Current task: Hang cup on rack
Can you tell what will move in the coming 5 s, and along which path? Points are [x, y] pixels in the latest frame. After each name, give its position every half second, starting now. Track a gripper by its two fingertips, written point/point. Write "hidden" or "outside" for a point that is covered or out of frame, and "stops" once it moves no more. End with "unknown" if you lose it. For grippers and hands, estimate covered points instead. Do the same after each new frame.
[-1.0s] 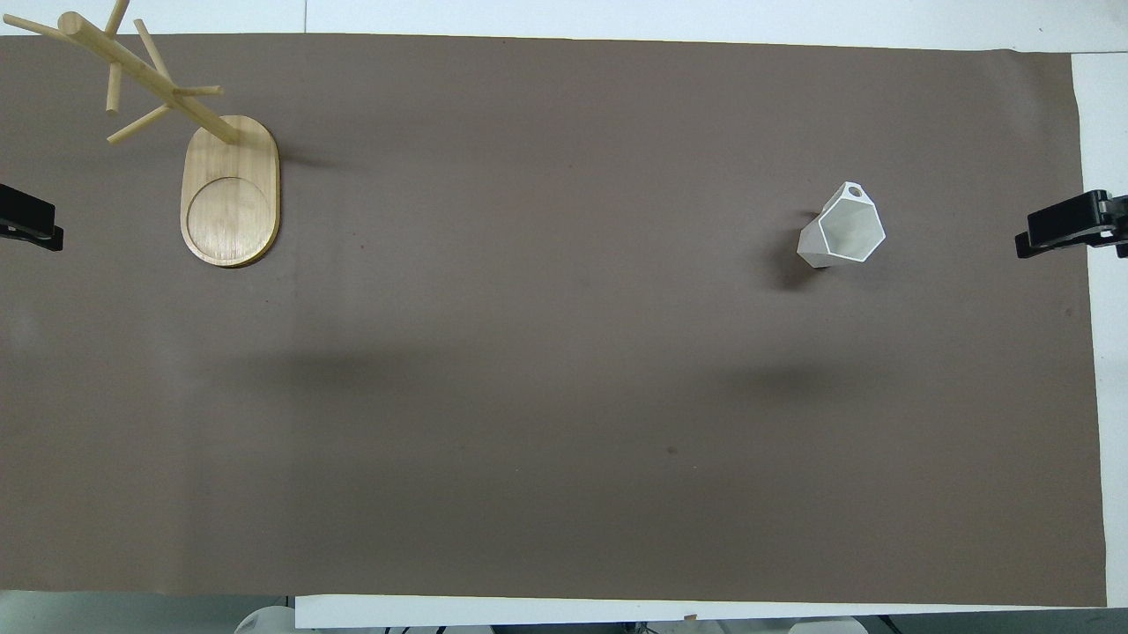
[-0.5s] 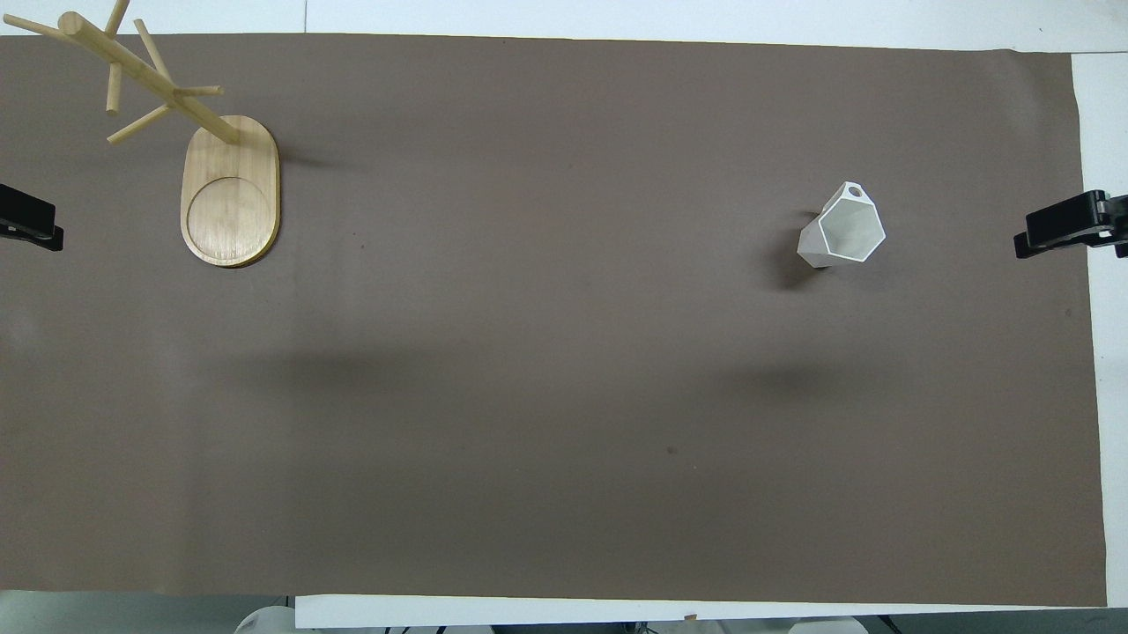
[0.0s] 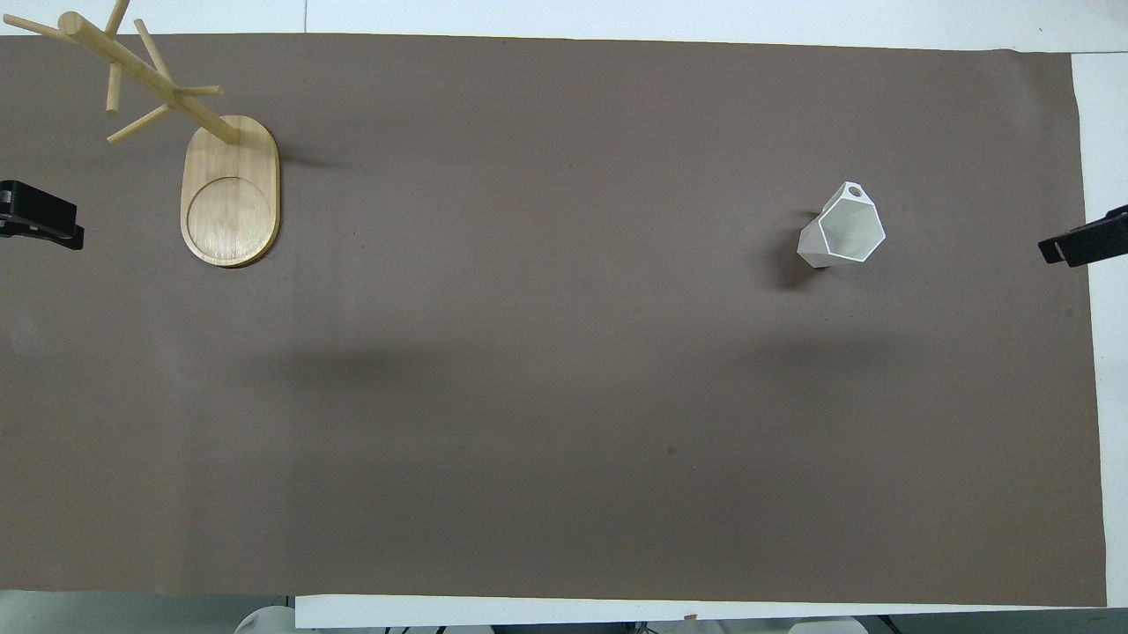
white hexagonal cup: [841, 227] [841, 227] [841, 227] [841, 227] [841, 227] [841, 227] [841, 227] [836, 224] [807, 197] [681, 174] [560, 172]
robot's left gripper: [67, 237]/outside [93, 226]/outside [82, 226]/outside [82, 226]/outside [82, 226]/outside [82, 226]/outside [82, 226]/outside [82, 226]/outside [86, 230]/outside [192, 236]/[98, 247] [450, 197]/[367, 232]
robot's right gripper: outside/[1050, 249] [1061, 185]/[1036, 248] [955, 211]/[946, 277] [919, 220]/[907, 282] [881, 213]/[869, 274] [854, 209]/[843, 268] [822, 207]/[811, 265] [812, 206]/[802, 264] [788, 187]/[780, 237] [651, 164]/[646, 218] [544, 161]/[532, 220]

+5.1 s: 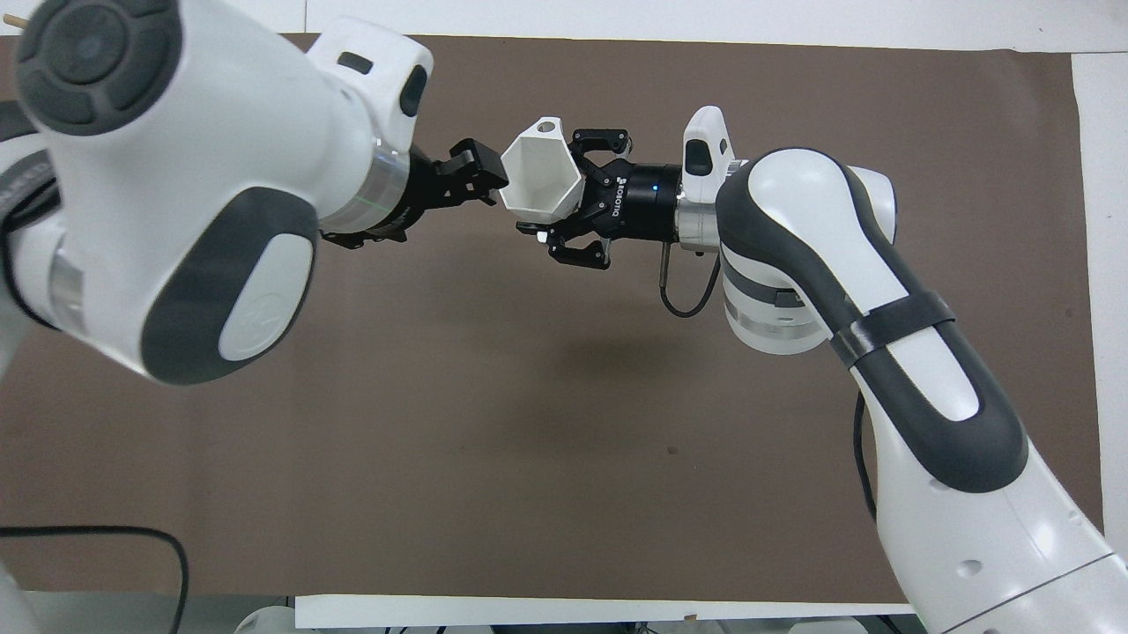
white hexagonal cup: [539, 173] [536, 182] [538, 186] [539, 187] [516, 176] [419, 138] [306, 97] [287, 102] [254, 106] [243, 113] [226, 121]
robot's left gripper: [480, 192]/[398, 227] [519, 182]/[440, 216] [522, 204]/[473, 224] [502, 206]/[499, 207] [493, 200]/[490, 201] [379, 141]/[377, 144] [280, 125]/[278, 127] [268, 129]/[266, 131] [241, 132]/[240, 135] [227, 140]/[226, 142] [210, 142]/[208, 153]
robot's right gripper: [533, 163]/[520, 222] [528, 173]/[515, 232] [531, 176]/[518, 234] [529, 176]/[516, 235] [555, 163]/[536, 237] [718, 186]/[711, 260] [896, 182]/[888, 254] [1046, 173]/[1016, 247] outside/[1073, 272] outside/[1084, 277] outside/[1085, 291]

